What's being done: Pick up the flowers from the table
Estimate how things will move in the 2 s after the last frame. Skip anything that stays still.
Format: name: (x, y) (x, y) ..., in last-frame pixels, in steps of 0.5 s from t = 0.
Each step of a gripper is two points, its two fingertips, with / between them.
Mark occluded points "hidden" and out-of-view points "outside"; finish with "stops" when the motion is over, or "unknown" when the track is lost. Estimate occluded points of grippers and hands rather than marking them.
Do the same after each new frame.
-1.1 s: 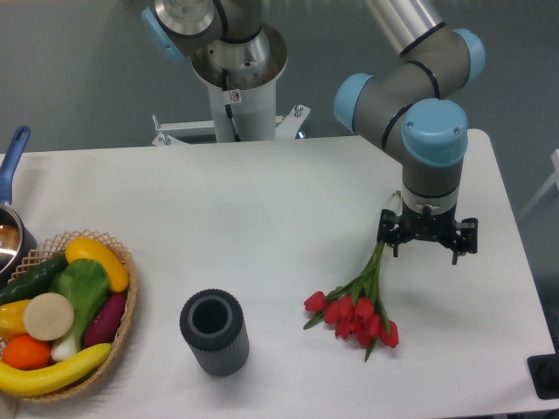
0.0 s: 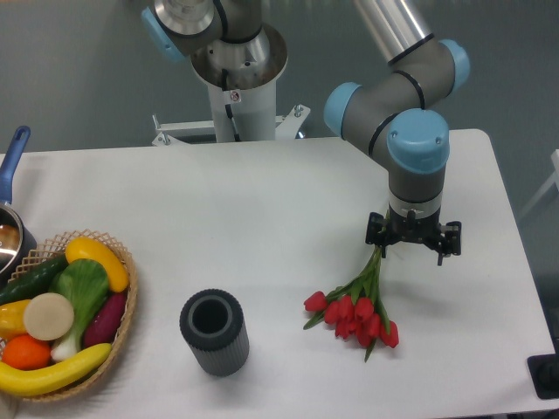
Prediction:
bunch of red tulips: (361, 299) (361, 299) (362, 299) (368, 297) (375, 295)
robot gripper: (383, 257)/(439, 264) (366, 263)/(419, 273) (356, 267)/(402, 277) (368, 262)/(398, 268) (381, 257)/(394, 259)

